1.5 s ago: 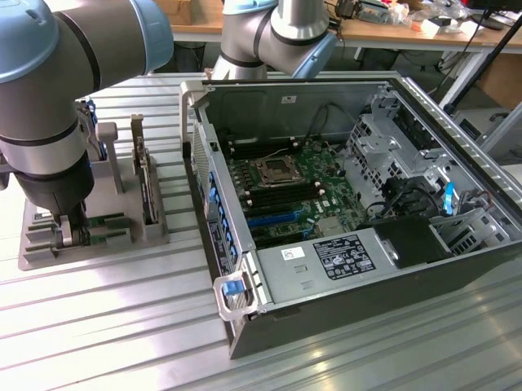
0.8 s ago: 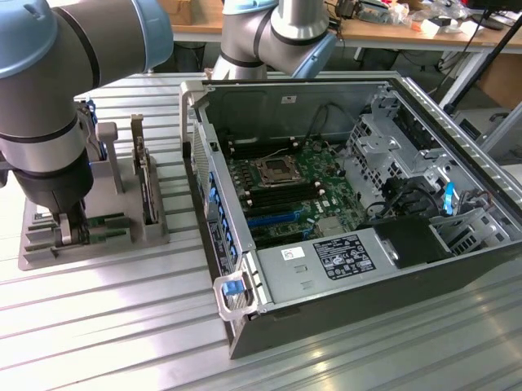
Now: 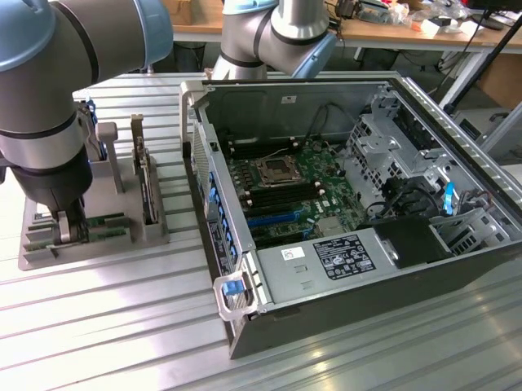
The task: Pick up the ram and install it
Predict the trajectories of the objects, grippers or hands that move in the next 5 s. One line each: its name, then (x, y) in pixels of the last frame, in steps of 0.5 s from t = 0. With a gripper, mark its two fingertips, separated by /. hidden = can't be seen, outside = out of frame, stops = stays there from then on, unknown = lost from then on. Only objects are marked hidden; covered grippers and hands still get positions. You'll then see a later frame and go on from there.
green RAM stick: (75, 240) (74, 239) (73, 237) (72, 236) (71, 234) (70, 232) (69, 229) (68, 228) (66, 226) (65, 224) (64, 222)
gripper: (80, 237)/(80, 239) (79, 235)/(79, 237) (78, 233)/(78, 235) (78, 232)/(78, 234) (77, 230)/(77, 232) (76, 228)/(76, 230) (74, 225)/(74, 227) (73, 223)/(73, 225) (73, 221)/(73, 223) (72, 219)/(72, 221) (71, 217)/(71, 219)

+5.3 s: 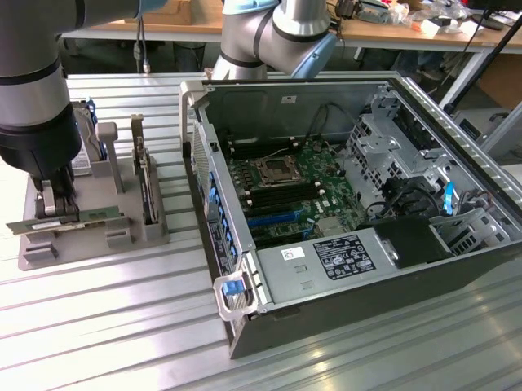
green RAM stick: (64, 221) (62, 218) (61, 215) (60, 213) (59, 211) (58, 210) (57, 208) (56, 207) (55, 205) stops
gripper: (70, 216)/(70, 218) (69, 213)/(69, 215) (67, 210)/(67, 212) (66, 209)/(66, 211) (66, 207)/(66, 209) (65, 206)/(65, 208) (64, 203)/(64, 205) (63, 202)/(63, 204) (62, 200)/(62, 202) stops

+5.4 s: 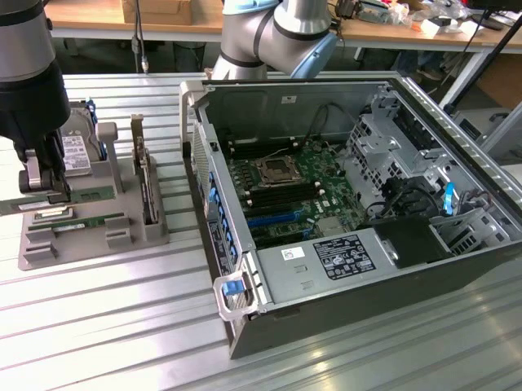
green RAM stick: (53, 200) (53, 199) (52, 198) (51, 197) (51, 196) (51, 195) (50, 194) (50, 193) stops
gripper: (60, 196)/(60, 198) (60, 194)/(60, 197) (59, 193)/(59, 195) (59, 193)/(59, 195) (59, 192)/(59, 194) (58, 191)/(58, 193) (58, 189)/(58, 191) (57, 188)/(57, 190) stops

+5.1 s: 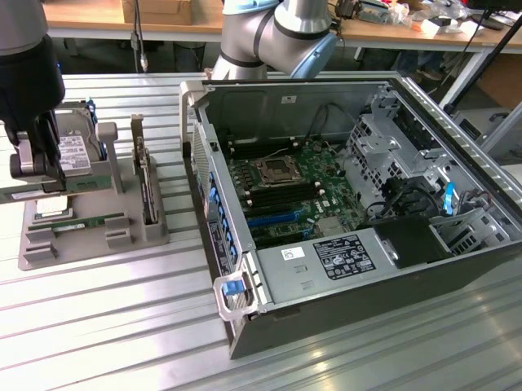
green RAM stick: (48, 189) (48, 188) (47, 187) (47, 185) (46, 183) (45, 180) (43, 178) (42, 175) (41, 172) (40, 169) (39, 166)
gripper: (56, 185)/(56, 187) (56, 184)/(56, 186) (55, 183)/(55, 185) (55, 181)/(55, 183) (55, 179)/(55, 181) (55, 178)/(54, 180) (53, 174)/(53, 176) (52, 171)/(52, 173) (51, 168)/(51, 170) (50, 164)/(49, 166) (49, 161)/(49, 163)

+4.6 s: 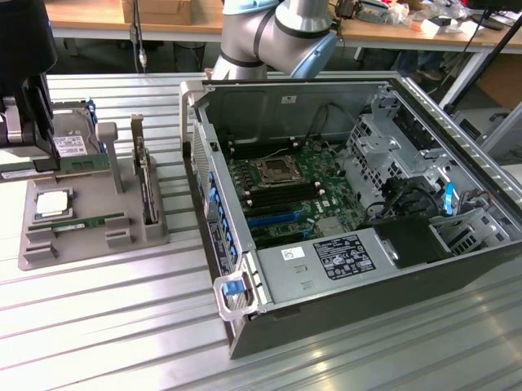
green RAM stick: (40, 169) (39, 166) (38, 163) (36, 160) (35, 156) (34, 151) (38, 149) (48, 148) (62, 147) (76, 145) (90, 144)
gripper: (49, 163)/(49, 166) (49, 161)/(49, 163) (48, 158)/(48, 160) (48, 155)/(48, 157) (47, 151)/(47, 153) (45, 146)/(45, 148) (47, 143)/(47, 145) (59, 142)/(59, 144) (73, 141)/(73, 143) (87, 140)/(87, 142) (101, 139)/(101, 141)

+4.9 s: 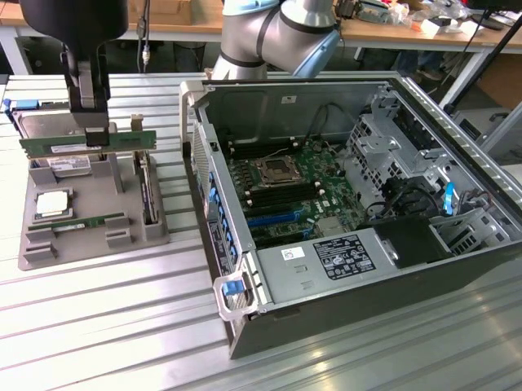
green RAM stick: (88, 144) (99, 144) (110, 142) (123, 141) (133, 140) (142, 140) (151, 139) (161, 138) (172, 137) (183, 136) (190, 135)
gripper: (99, 139)/(100, 141) (108, 138)/(108, 141) (120, 137)/(121, 139) (133, 136)/(134, 138) (141, 136)/(142, 138) (149, 135)/(150, 137) (159, 134)/(160, 136) (170, 133)/(171, 135) (182, 132)/(183, 134) (193, 131)/(194, 133) (202, 131)/(203, 133)

